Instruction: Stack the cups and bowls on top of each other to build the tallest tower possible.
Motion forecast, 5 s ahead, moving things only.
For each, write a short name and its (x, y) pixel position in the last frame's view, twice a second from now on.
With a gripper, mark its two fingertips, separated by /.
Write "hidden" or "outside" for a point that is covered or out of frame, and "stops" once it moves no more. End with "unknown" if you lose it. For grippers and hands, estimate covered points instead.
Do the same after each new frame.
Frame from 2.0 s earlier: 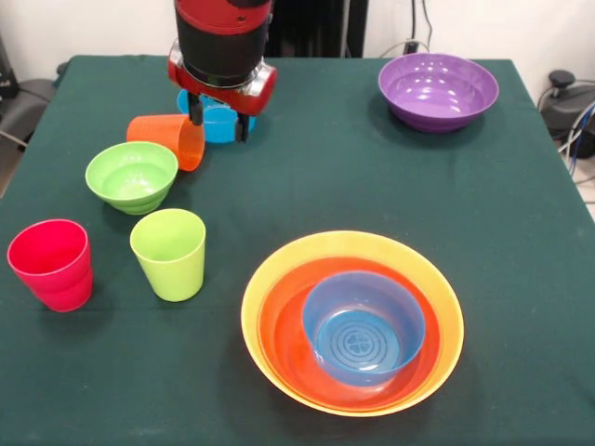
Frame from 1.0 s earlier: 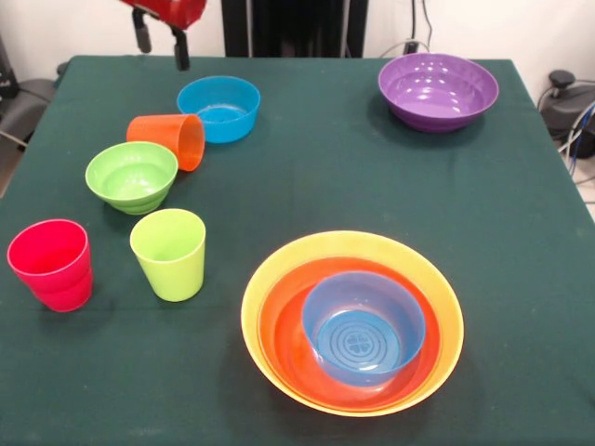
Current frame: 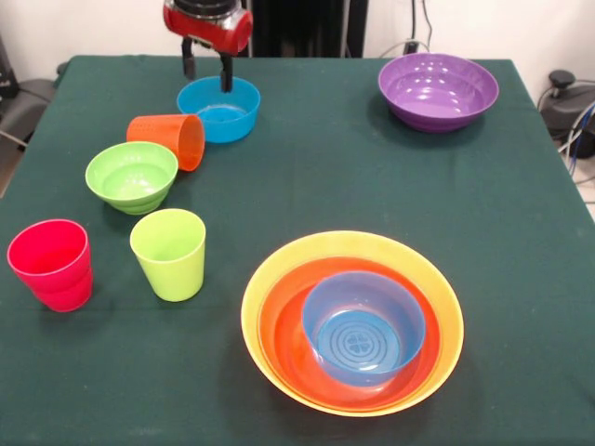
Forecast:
bright blue bowl: (218, 110) (218, 110) (231, 109) (235, 108) (235, 108) (235, 108) (235, 108) (237, 106) (241, 103) (245, 96) (263, 74)
gripper: (223, 91)/(197, 81) (237, 115)/(213, 107) (258, 106)/(234, 98) (260, 100)/(236, 93) (257, 100)/(231, 93) (270, 105)/(243, 98) (286, 110)/(259, 103) (293, 115)/(273, 110) (281, 108)/(280, 108) (283, 103)/(283, 103) (308, 77)/(308, 77)

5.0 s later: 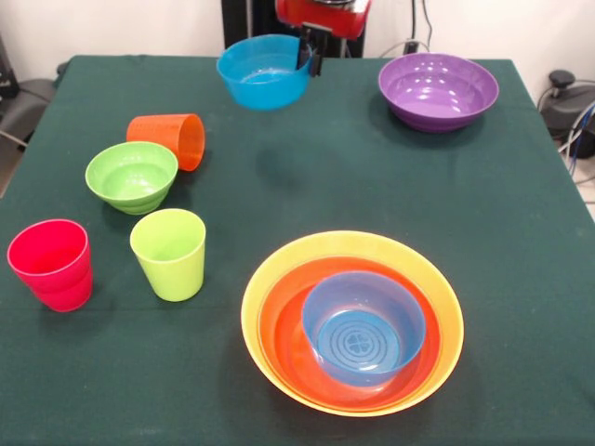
bright blue bowl: (265, 72) (261, 83) (249, 120) (251, 131) (256, 133) (271, 128) (277, 134) (284, 148) (302, 160) (297, 161) (297, 161)
gripper: (314, 72)/(314, 72) (316, 88)/(316, 88) (311, 130)/(311, 130) (314, 139)/(314, 139) (318, 137)/(318, 137) (326, 133)/(326, 133) (326, 140)/(326, 140) (328, 147)/(326, 146) (353, 136)/(322, 129) (400, 98)/(367, 89) (395, 70)/(363, 61)

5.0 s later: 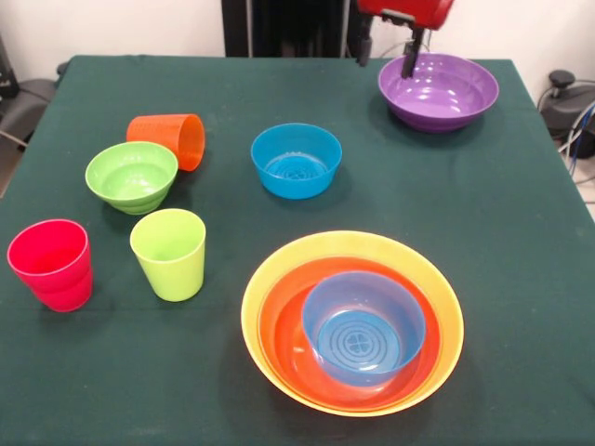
purple bowl: (438, 91) (438, 91) (438, 91) (438, 91) (438, 91) (437, 90) (432, 77) (437, 85) (430, 86) (426, 79) (435, 100)
gripper: (399, 72)/(367, 63) (357, 52)/(330, 42) (370, 54)/(343, 46) (393, 62)/(366, 56) (398, 71)/(372, 66) (397, 74)/(372, 70) (387, 72)/(382, 71) (383, 74)/(383, 74) (382, 60)/(382, 60) (377, 51)/(377, 51) (384, 73)/(384, 73)

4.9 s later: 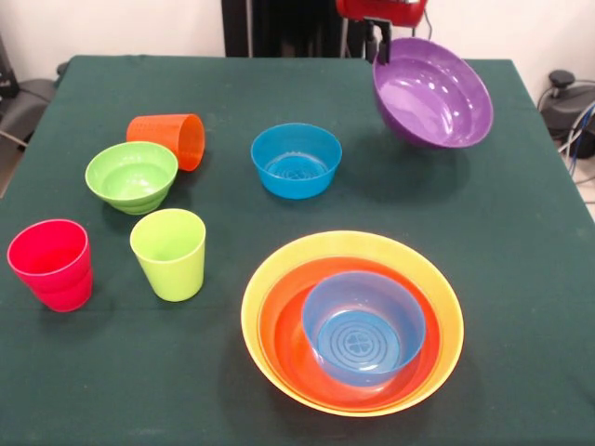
purple bowl: (432, 93) (444, 130) (467, 115) (494, 100) (508, 124) (507, 181) (473, 224) (403, 243) (366, 272) (371, 287) (409, 286)
gripper: (380, 61)/(380, 61) (385, 97)/(385, 97) (391, 92)/(391, 92) (423, 46)/(423, 46) (425, 73)/(425, 73) (415, 125)/(415, 125) (377, 171)/(377, 171) (323, 185)/(323, 185) (270, 212)/(270, 212) (297, 231)/(297, 231) (334, 228)/(334, 228)

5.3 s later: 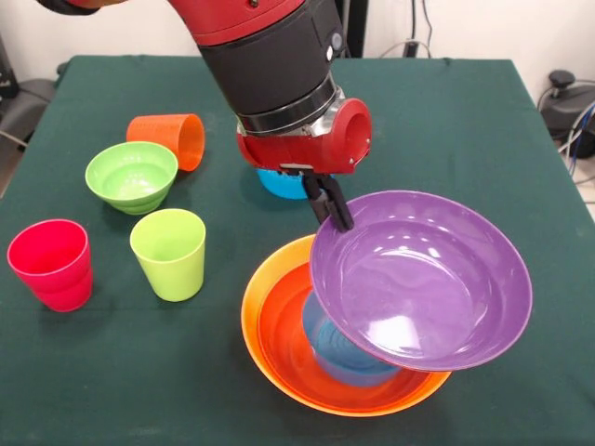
purple bowl: (421, 281) (418, 284) (408, 289) (399, 294) (390, 295) (381, 295) (371, 295) stops
gripper: (340, 228)/(340, 228) (338, 233)/(338, 233) (331, 240)/(331, 240) (325, 245)/(325, 245) (322, 247)/(322, 247) (310, 247)/(310, 247) (299, 247)/(299, 247) (300, 248)/(300, 248) (302, 251)/(302, 251) (302, 251)/(302, 251) (323, 252)/(290, 249)

